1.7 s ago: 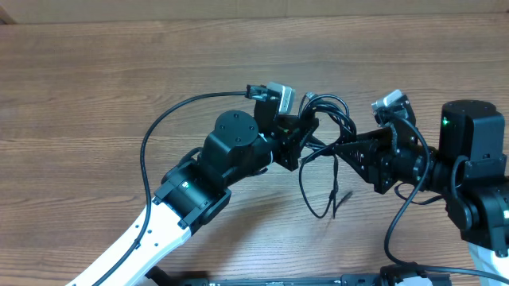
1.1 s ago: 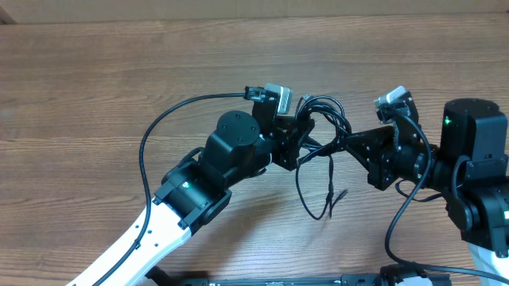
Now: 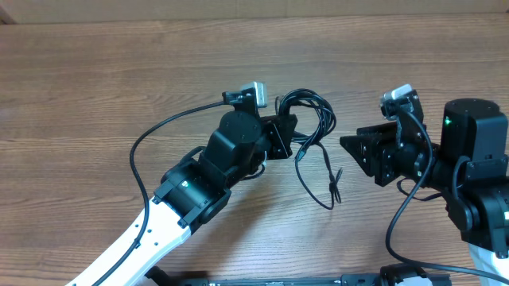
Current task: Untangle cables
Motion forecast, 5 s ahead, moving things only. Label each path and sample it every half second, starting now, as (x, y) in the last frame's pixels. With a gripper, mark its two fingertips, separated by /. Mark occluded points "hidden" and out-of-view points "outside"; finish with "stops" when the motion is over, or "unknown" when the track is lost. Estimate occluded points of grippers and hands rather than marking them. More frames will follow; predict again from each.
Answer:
black cable bundle: (310, 131) (315, 132) (319, 134) (325, 136) (329, 135) (330, 135) (324, 132) (316, 127) (332, 128) (340, 130) (342, 133)
robot's left gripper: (295, 118)/(295, 118) (302, 124)/(302, 124) (309, 123)/(309, 123) (314, 128)/(315, 128) (315, 129)/(316, 129) (319, 131)/(319, 131) (314, 126)/(314, 126) (302, 120)/(303, 120) (319, 117)/(319, 117) (338, 131)/(339, 131) (333, 128)/(333, 128)
robot's right gripper: (344, 140)/(356, 133) (346, 130)/(358, 125) (346, 129)/(358, 124) (350, 127)/(363, 123) (360, 117)/(373, 116) (367, 124)/(381, 125) (374, 130)/(385, 134) (379, 133)/(388, 136) (349, 141)/(388, 139) (354, 152)/(397, 147) (366, 147)/(410, 145)

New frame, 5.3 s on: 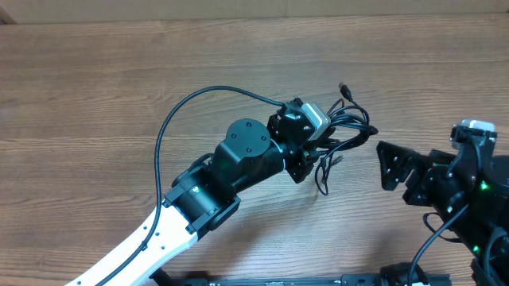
black cable bundle: (342, 133) (343, 134) (345, 141) (346, 150) (348, 159) (349, 167) (350, 175) (349, 192) (349, 203) (348, 208) (348, 183)
robot's left gripper: (332, 127)/(332, 127) (332, 127)/(332, 127) (335, 130)/(335, 130) (334, 151)/(334, 151) (332, 149)/(332, 149) (337, 154)/(337, 154) (341, 163)/(341, 163) (348, 182)/(348, 183) (348, 192)/(348, 192) (348, 197)/(347, 197) (344, 163)/(344, 163)
robot's right gripper: (382, 146)/(428, 153) (389, 142)/(435, 154) (386, 143)/(432, 154) (385, 148)/(431, 159) (365, 170)/(411, 164) (363, 174)/(409, 166) (371, 169)/(420, 162) (364, 167)/(410, 157) (364, 159)/(411, 150) (393, 141)/(442, 156) (387, 153)/(435, 167)

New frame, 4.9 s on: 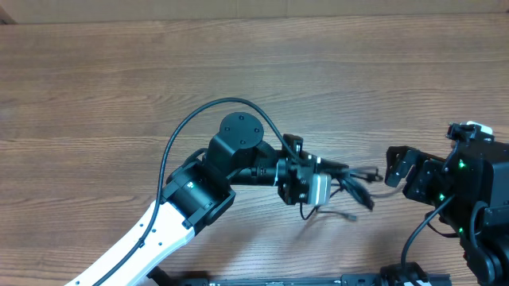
black cable bundle: (348, 188) (346, 164) (344, 145) (346, 148) (345, 148) (344, 149) (338, 132) stops
robot's left gripper: (346, 171)/(346, 172) (333, 138)/(333, 138) (332, 132)/(332, 132) (339, 137)/(339, 137) (336, 135)/(336, 135) (335, 137)/(335, 137) (326, 121)/(326, 121) stops
robot's right gripper: (391, 152)/(440, 167) (372, 161)/(419, 167) (367, 166)/(414, 167) (370, 160)/(417, 161) (375, 157)/(424, 159) (374, 153)/(423, 154) (371, 150)/(419, 151) (372, 132)/(420, 132) (371, 131)/(419, 131) (363, 126)/(410, 127) (358, 128)/(403, 127)

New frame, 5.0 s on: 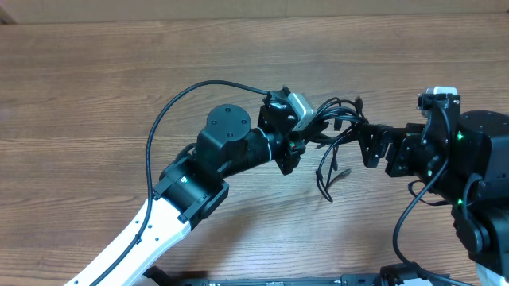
black cable bundle: (336, 130) (336, 130) (337, 134) (335, 133) (332, 131) (329, 129) (328, 126) (324, 125) (327, 128) (329, 129) (332, 131)
robot's left gripper: (327, 122)/(327, 123) (327, 124)/(328, 124) (328, 126)/(328, 127) (320, 119)/(320, 119) (321, 121)/(321, 121) (322, 124)/(323, 124) (321, 122)/(322, 122) (315, 117)/(315, 117) (319, 121)/(319, 121) (323, 124)/(323, 124) (326, 129)/(326, 129)
robot's right gripper: (358, 128)/(403, 127) (364, 125)/(411, 126) (384, 112)/(435, 118) (365, 125)/(412, 126) (363, 119)/(410, 118) (364, 113)/(411, 114) (361, 119)/(405, 119) (357, 124)/(399, 124) (357, 119)/(399, 118) (357, 114)/(401, 113) (361, 109)/(408, 109)

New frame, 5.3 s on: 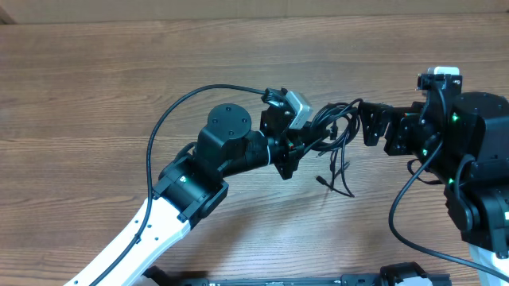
black cable bundle: (334, 133) (334, 132) (341, 141) (343, 147) (330, 138) (323, 133) (317, 128) (315, 121) (330, 129) (340, 150) (337, 156)
robot's left gripper: (328, 132)/(328, 132) (332, 131)/(332, 131) (336, 146)/(336, 146) (329, 152)/(329, 153) (305, 136)/(305, 136) (299, 136)/(299, 136) (302, 127)/(302, 128) (300, 116)/(300, 116) (329, 132)/(329, 132) (331, 149)/(331, 149) (325, 152)/(325, 152)
robot's right gripper: (363, 106)/(410, 106) (361, 107)/(407, 106) (375, 89)/(424, 93) (428, 84)/(486, 99) (444, 88)/(501, 108) (485, 67)/outside (401, 107)/(449, 121) (363, 138)/(405, 133) (364, 151)/(407, 140) (356, 163)/(393, 140) (355, 171)/(390, 141)

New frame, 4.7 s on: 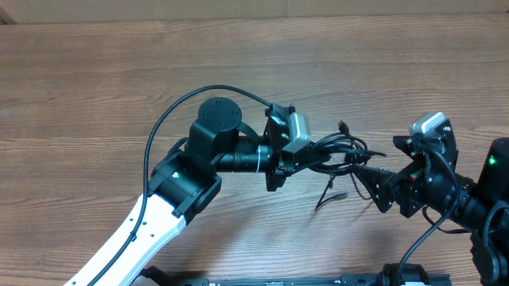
black cable bundle: (340, 160) (335, 154) (340, 159) (340, 164) (346, 167) (349, 173) (348, 178) (349, 175) (351, 174) (348, 174) (346, 175)
robot's left gripper: (328, 155)/(328, 155) (325, 151)/(325, 152) (327, 154)/(328, 154) (329, 154)/(329, 154) (335, 158)/(335, 158) (342, 158)/(342, 158) (342, 159)/(342, 166) (314, 108)/(328, 160) (304, 106)/(321, 151) (312, 120)/(320, 169) (318, 123)/(327, 173)
robot's right gripper: (356, 167)/(391, 140) (350, 178)/(380, 141) (345, 205)/(362, 162) (342, 219)/(354, 172) (341, 218)/(352, 172) (344, 213)/(351, 182) (350, 192)/(350, 192) (357, 180)/(358, 180) (358, 178)/(358, 178) (358, 177)/(358, 177) (353, 181)/(353, 181)

